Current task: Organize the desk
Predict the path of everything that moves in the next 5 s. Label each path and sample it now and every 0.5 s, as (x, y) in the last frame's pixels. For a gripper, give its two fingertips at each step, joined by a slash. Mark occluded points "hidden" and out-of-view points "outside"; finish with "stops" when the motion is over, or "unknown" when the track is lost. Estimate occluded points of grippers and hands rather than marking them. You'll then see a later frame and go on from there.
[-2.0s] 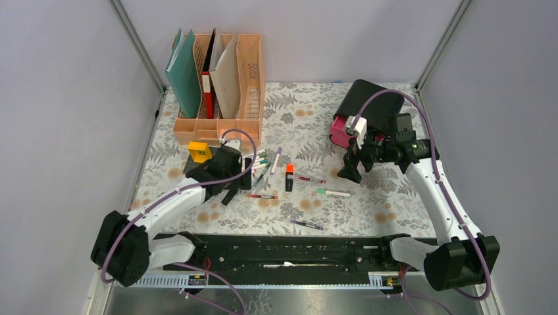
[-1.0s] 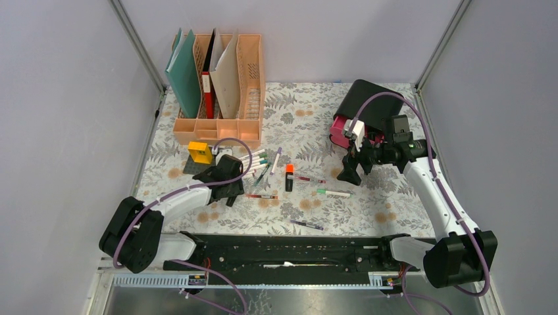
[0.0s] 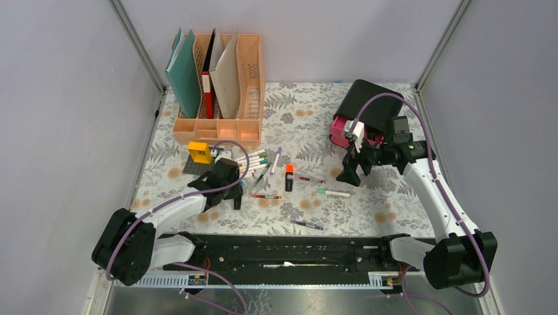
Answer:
blue-capped black highlighter: (238, 196) (244, 193) (263, 184) (294, 183) (309, 178) (316, 174) (324, 170) hidden hidden hidden hidden
robot's left gripper: (236, 190)/(241, 190) (242, 189)/(246, 188) (261, 177)/(263, 177) (300, 186)/(303, 185) (308, 171)/(310, 170) (314, 171)/(317, 170) (295, 171)/(309, 174) (264, 183)/(279, 191) (265, 187)/(282, 195) stops
robot's right gripper: (337, 178)/(345, 158) (335, 179)/(342, 158) (329, 182)/(333, 162) (318, 189)/(321, 169) (312, 189)/(317, 172) (315, 179)/(316, 177) (321, 174)/(322, 172) (348, 136)/(350, 133) (364, 131)/(366, 128) (366, 134)/(369, 131) (361, 137)/(372, 122)

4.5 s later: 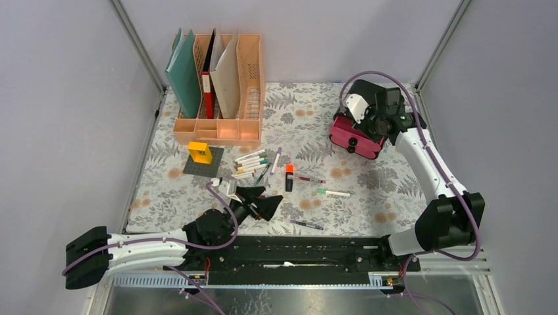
orange-capped black highlighter: (289, 178) (289, 178) (289, 178) (289, 178) (289, 178) hidden hidden hidden (286, 177) (299, 171) (316, 166)
robot's left gripper: (265, 187)/(282, 195) (265, 188)/(282, 196) (269, 182)/(288, 187) (273, 181)/(296, 185) (279, 178)/(302, 182) (281, 179)/(297, 182) (286, 176)/(292, 177) (279, 179)/(285, 180) (283, 177)/(288, 178) (297, 171)/(300, 170) (316, 166)/(319, 165)
robot's right gripper: (366, 134)/(369, 131) (360, 137)/(372, 122) (338, 170)/(351, 147) (336, 171)/(349, 150) (336, 171)/(350, 150) (336, 171)/(350, 150) (336, 171)/(350, 150) (336, 172)/(349, 150) (331, 177)/(341, 155) (322, 181)/(328, 162) (314, 182)/(320, 166)

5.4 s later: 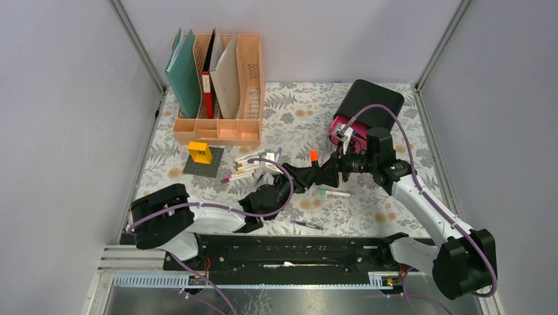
orange-capped black highlighter: (316, 167) (313, 166) (313, 165) (315, 164) (333, 152) (349, 138) (360, 127) (356, 130) hidden hidden hidden
robot's left gripper: (315, 167)/(319, 166) (313, 166)/(317, 165) (311, 165)/(318, 164) (302, 166)/(315, 170) (275, 174)/(288, 186) (272, 184)/(284, 199) stops
robot's right gripper: (314, 179)/(319, 169) (315, 175)/(316, 173) (315, 173)/(316, 173) (319, 172)/(319, 172) (336, 158)/(336, 158) (360, 138)/(360, 137) (368, 132)/(368, 132) (363, 134)/(373, 122) (349, 139)/(358, 126) (338, 158)/(343, 146) (351, 158)/(351, 158)

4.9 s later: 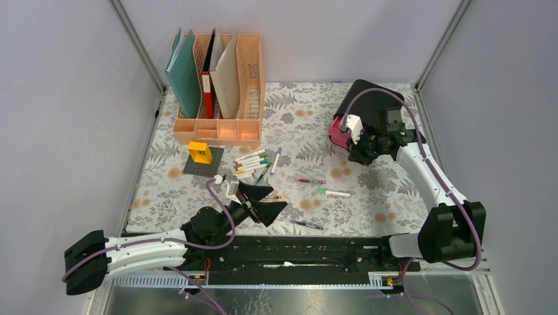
pink lower drawer: hidden (356, 137) (356, 137) (356, 137) (356, 137) (356, 137) (356, 137) (355, 138) (353, 141) (351, 144) (348, 148)
robot's left gripper: (274, 188)/(287, 201) (274, 188)/(288, 201) (275, 189)/(289, 201) (282, 190)/(294, 201) (303, 179)/(314, 187) (332, 167)/(345, 168) (342, 154)/(352, 148) (350, 148)/(357, 142) (355, 143)/(358, 140) (347, 155)/(350, 153) (336, 163)/(344, 159)
robot's right gripper: (349, 159)/(350, 158) (361, 142)/(361, 142) (362, 137)/(364, 136) (358, 140)/(364, 134) (348, 155)/(360, 142) (362, 147)/(384, 139) (372, 138)/(397, 134) (372, 138)/(397, 134) (372, 138)/(397, 134) (371, 138)/(396, 134) (367, 140)/(393, 134)

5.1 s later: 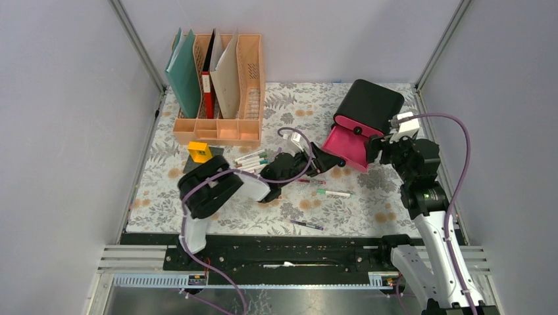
robot's left gripper: (331, 162)/(341, 158) (301, 165)/(320, 169) (260, 171)/(281, 175) (249, 185)/(270, 190) (243, 191)/(264, 194) (242, 192)/(264, 195) (242, 191)/(264, 194) (243, 190)/(264, 192) (247, 188)/(266, 192) (251, 190)/(269, 195) (252, 190)/(270, 196)
robot's right gripper: (365, 141)/(391, 134) (345, 166)/(363, 149) (336, 188)/(345, 167) (330, 197)/(335, 174) (329, 201)/(332, 181) (330, 197)/(332, 187) (329, 194)/(329, 193) (326, 190)/(326, 189) (336, 172)/(336, 171) (348, 150)/(349, 150) (350, 146)/(350, 145)

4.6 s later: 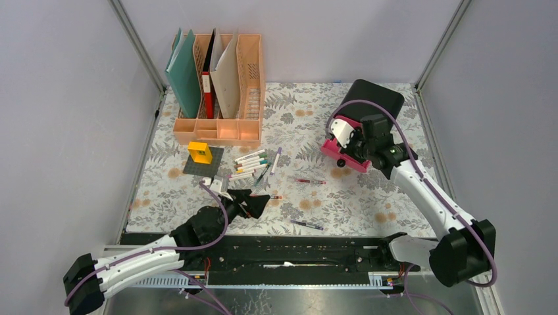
robot's left gripper: (251, 190)/(269, 195) (252, 190)/(270, 196) (252, 192)/(270, 197) (252, 175)/(275, 180) (236, 174)/(260, 173) (234, 185)/(243, 177) (231, 181)/(240, 170) (232, 180)/(240, 170) (229, 185)/(237, 176) stops
robot's right gripper: (350, 149)/(350, 148) (350, 146)/(351, 145) (342, 155)/(353, 137) (332, 181)/(343, 158) (333, 185)/(343, 161) stops

